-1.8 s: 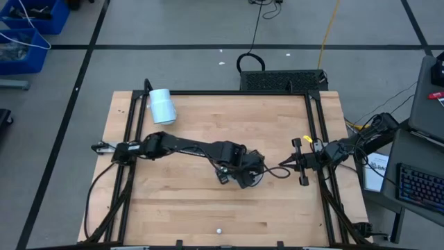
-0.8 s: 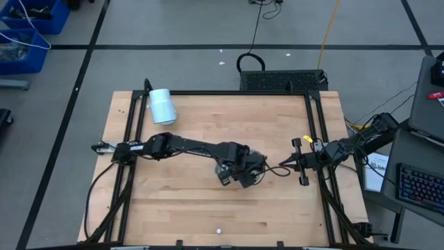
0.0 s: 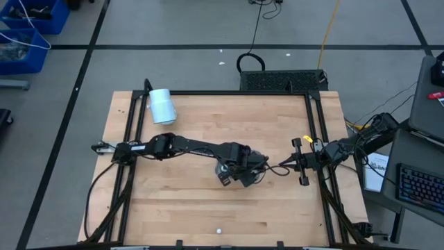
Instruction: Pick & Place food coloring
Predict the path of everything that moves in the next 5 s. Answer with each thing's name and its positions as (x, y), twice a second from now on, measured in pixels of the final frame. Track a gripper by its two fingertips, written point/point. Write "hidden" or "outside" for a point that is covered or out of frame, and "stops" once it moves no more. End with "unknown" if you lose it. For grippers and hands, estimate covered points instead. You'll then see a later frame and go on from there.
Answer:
robot's left gripper: (244, 172)/(241, 175) (241, 172)/(238, 174) (242, 172)/(239, 174) (243, 173)/(240, 175) (242, 173)/(238, 176) (244, 171)/(239, 174) (234, 168)/(229, 171) (217, 194)/(217, 194) (227, 222)/(227, 222) (225, 226)/(219, 234) (227, 227)/(218, 239)

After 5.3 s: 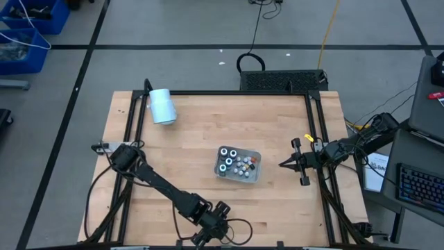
robot's left gripper: (224, 227)/(216, 237) (224, 230)/(218, 238) (225, 232)/(220, 238) (222, 231)/(220, 235) (223, 227)/(221, 229) (234, 210)/(233, 213) (246, 167)/(244, 170) (240, 156)/(238, 159) (241, 148)/(239, 151) (244, 159)/(242, 161) (248, 168)/(245, 170)

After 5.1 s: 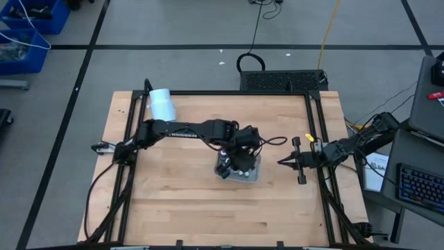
robot's left gripper: (247, 168)/(245, 170) (245, 167)/(243, 169) (246, 164)/(243, 166) (247, 163)/(245, 165) (248, 166)/(246, 168) (248, 156)/(246, 158) (246, 158)/(244, 161) (245, 159)/(243, 161) stops
robot's right gripper: (277, 163)/(277, 163) (280, 168)/(280, 168) (283, 174)/(283, 174) (282, 176)/(282, 176) (280, 173)/(280, 173) stops

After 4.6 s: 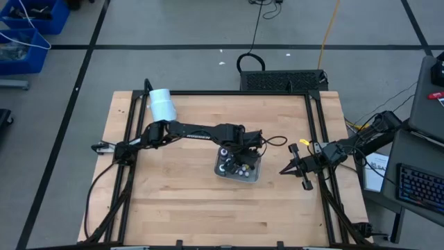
robot's left gripper: (246, 160)/(244, 163) (246, 162)/(244, 164) (246, 160)/(243, 164) (246, 153)/(240, 162) (245, 155)/(240, 163) (250, 148)/(244, 157) (236, 139)/(230, 149) (232, 146)/(225, 157) (234, 154)/(226, 164) (236, 149)/(231, 160) (235, 151)/(230, 161)

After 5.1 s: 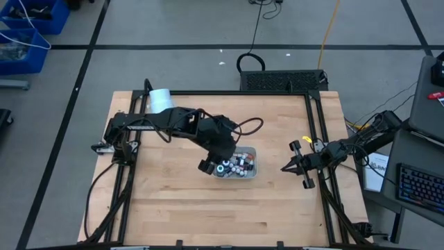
robot's left gripper: (235, 150)/(231, 159) (235, 153)/(234, 157) (235, 152)/(234, 156) (243, 162)/(241, 166) (241, 157)/(240, 160) (246, 157)/(245, 160) (244, 158)/(243, 161) (246, 156)/(245, 159) (246, 156)/(245, 160) (243, 163)/(243, 163) (244, 163)/(244, 163)

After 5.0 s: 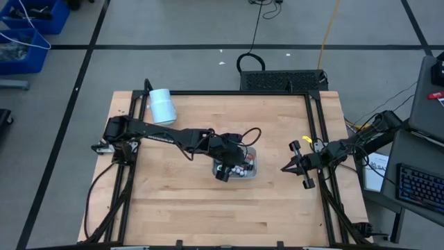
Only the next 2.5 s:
robot's left gripper: (244, 163)/(244, 163) (231, 155)/(231, 155) (202, 147)/(202, 147) (178, 142)/(178, 142) (181, 148)/(181, 148) (181, 147)/(181, 147)
robot's right gripper: (281, 170)/(281, 170) (281, 170)/(281, 170) (280, 170)/(280, 170) (279, 167)/(279, 167) (276, 162)/(276, 162) (276, 161)/(276, 161)

